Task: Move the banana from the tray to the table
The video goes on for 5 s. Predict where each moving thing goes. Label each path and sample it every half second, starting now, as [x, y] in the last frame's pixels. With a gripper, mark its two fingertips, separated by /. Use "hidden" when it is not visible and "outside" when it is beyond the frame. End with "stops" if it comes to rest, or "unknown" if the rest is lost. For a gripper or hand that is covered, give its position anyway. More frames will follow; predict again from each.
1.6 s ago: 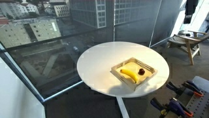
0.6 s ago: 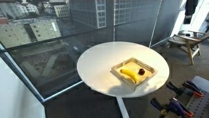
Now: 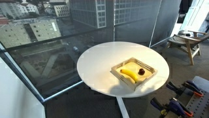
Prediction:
gripper: [182, 19]/[180, 24] [172, 19]/[169, 21] [162, 21]/[158, 24] [157, 27]/[152, 30] [154, 31]/[149, 34] [150, 34]/[145, 37] [146, 37]/[141, 41] [144, 42]/[139, 46] [143, 44]/[138, 48] stops

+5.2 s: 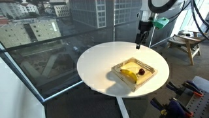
gripper: [144, 44]/[138, 49] [143, 45]/[138, 50] [141, 47]/[136, 51] [140, 50]/[134, 54] [137, 51]/[131, 56] [136, 54]/[130, 58] [135, 57]/[129, 61] [134, 58]/[128, 62] [134, 60]/[128, 64] [135, 62]/[129, 67] [135, 65]/[130, 70]

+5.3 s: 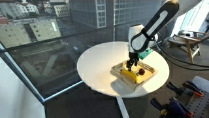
yellow banana: [130, 74] [130, 74] [130, 74] [130, 74] [130, 74] [130, 74] [131, 74] [131, 73] [130, 73] [129, 71] [129, 69]
gripper: [136, 66]/[130, 71] [136, 67]/[130, 72] [136, 68]/[131, 73] [136, 69]/[130, 73] [136, 69]/[130, 74] [136, 70]/[130, 75] [134, 72]/[132, 74] [134, 72]/[132, 74] [133, 71]/[131, 73] [133, 70]/[130, 72] [133, 68]/[130, 70]

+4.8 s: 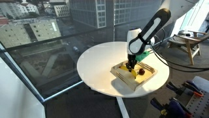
yellow banana: [129, 70] [129, 68] [130, 67] [130, 64] [131, 62] [131, 59] [132, 56] [134, 55] [136, 55] [138, 54] [140, 54]
gripper: [133, 69]/[130, 71] [133, 67]/[131, 69] [133, 65]/[131, 67] [134, 63]/[131, 65] [135, 61]/[132, 63] [136, 58]/[133, 60] [137, 56]/[134, 58] [138, 55]/[135, 57] [140, 54]/[137, 56] [142, 54]/[139, 55] [145, 54]/[142, 56]

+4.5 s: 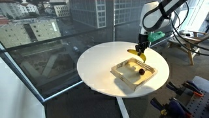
yellow banana: [138, 54] [140, 54] [142, 53] [144, 53] [145, 52] [147, 51] [149, 51] [150, 53] [152, 54] [152, 56] [152, 59]
gripper: [142, 54]/[139, 55] [145, 54]/[142, 56] [147, 54]/[144, 55] [148, 53]/[145, 54] [150, 51]/[147, 53] [152, 51]/[148, 52] [153, 51]/[150, 53] [155, 52]/[151, 53] [156, 54]/[153, 55] [156, 56]/[152, 57] [155, 57]/[152, 58]

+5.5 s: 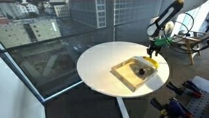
gripper: [156, 56]/[151, 58] [158, 55]/[150, 57] [157, 55]/[150, 57] [156, 53]/[148, 56] [155, 51]/[147, 53] [154, 48]/[146, 51] [152, 46]/[145, 49] [150, 44]/[143, 47] [149, 43]/[142, 46] stops

